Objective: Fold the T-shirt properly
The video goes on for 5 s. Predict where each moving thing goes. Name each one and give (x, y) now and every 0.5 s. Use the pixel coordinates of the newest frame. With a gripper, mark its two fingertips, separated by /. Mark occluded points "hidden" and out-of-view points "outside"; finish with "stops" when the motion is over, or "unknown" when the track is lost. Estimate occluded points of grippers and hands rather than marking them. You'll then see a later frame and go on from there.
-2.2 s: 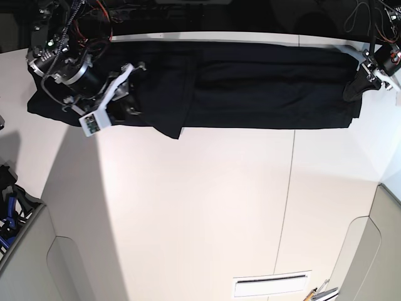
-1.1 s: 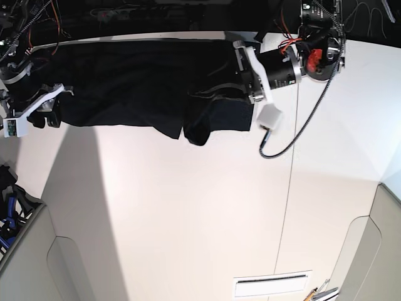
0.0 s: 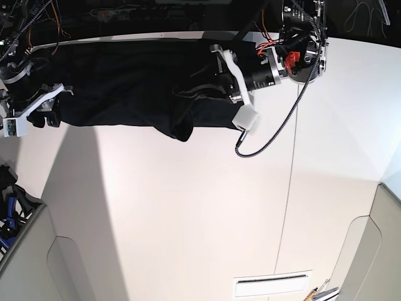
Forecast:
black T-shirt: (142, 84) (142, 84) (140, 83) (140, 83) (140, 82) (140, 82) (140, 82) (146, 84) (165, 86) (195, 85) (216, 84)
robot's left gripper: (180, 89)/(178, 88) (181, 94)/(180, 92) (162, 89)/(153, 76) (162, 99)/(152, 86) (168, 99)/(157, 85) (168, 99)/(157, 85) (168, 99)/(157, 85) (222, 123)/(211, 116) (272, 94)/(268, 92) (272, 91)/(267, 89) (272, 90)/(267, 88)
robot's right gripper: (59, 127)/(46, 127) (61, 129)/(48, 129) (61, 129)/(49, 129) (56, 126)/(43, 126) (37, 108)/(19, 105) (48, 93)/(32, 89) (54, 97)/(45, 95) (53, 107)/(52, 107) (85, 124)/(84, 124) (191, 105)/(191, 105) (254, 94)/(253, 96)

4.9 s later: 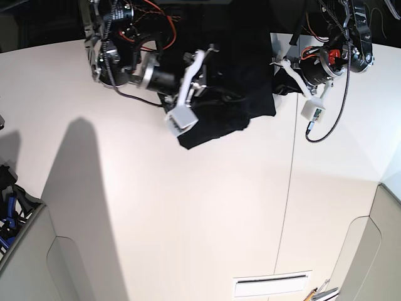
robot's left gripper: (272, 90)/(267, 88) (272, 90)/(267, 88) (272, 90)/(267, 88) (272, 90)/(267, 88) (272, 90)/(267, 88) (285, 98)/(281, 96) (331, 115)/(327, 115) (294, 106)/(290, 104) (217, 102)/(211, 94) (210, 110)/(203, 103) (233, 84)/(226, 78)
robot's right gripper: (244, 98)/(242, 100) (250, 105)/(249, 106) (261, 102)/(259, 103) (269, 112)/(256, 121) (298, 96)/(287, 105) (296, 129)/(284, 142) (213, 174)/(197, 181) (167, 157)/(154, 161) (179, 156)/(166, 159) stops

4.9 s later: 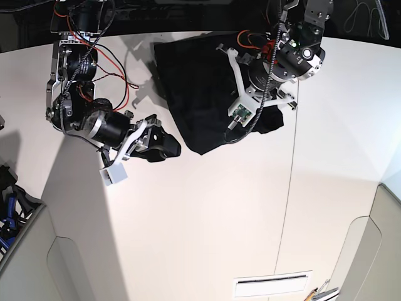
black T-shirt: (219, 88) (219, 88) (219, 88) (222, 88) (223, 88) (223, 88) (223, 88) (223, 89) (223, 89) (223, 90) (171, 118)
robot's left gripper: (232, 90)/(225, 83) (229, 83)/(222, 76) (261, 103)/(253, 98) (232, 102)/(224, 96) (270, 105)/(262, 100) (312, 116)/(304, 113) (343, 135)/(335, 133) (352, 135)/(343, 134) (347, 134)/(339, 133) stops
robot's right gripper: (179, 155)/(166, 159) (179, 155)/(166, 159) (179, 155)/(166, 159) (179, 155)/(166, 159) (179, 155)/(166, 159) (179, 156)/(167, 159) (206, 151)/(206, 151) (257, 128)/(257, 128) (262, 99)/(262, 99) (241, 94)/(241, 95) (165, 153)/(165, 153)

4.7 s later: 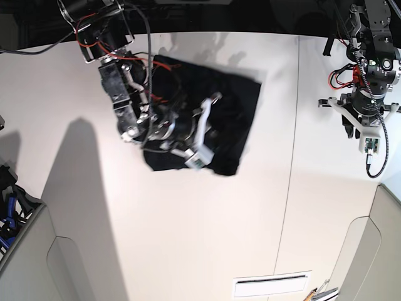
black T-shirt: (199, 116) (146, 120) (93, 125) (63, 126) stops
robot's left gripper: (347, 134)/(339, 133) (347, 134)/(339, 133) (335, 135)/(326, 133) (335, 136)/(326, 134) (333, 136)/(325, 134) (352, 100)/(343, 97) (379, 25)/(372, 22) outside outside outside outside
robot's right gripper: (212, 126)/(212, 127) (124, 158)/(124, 158) (71, 147)/(71, 147) (33, 180)/(33, 180) (41, 180)/(41, 179) (39, 136)/(38, 136) (83, 74)/(83, 75) (92, 5)/(91, 6) outside outside outside

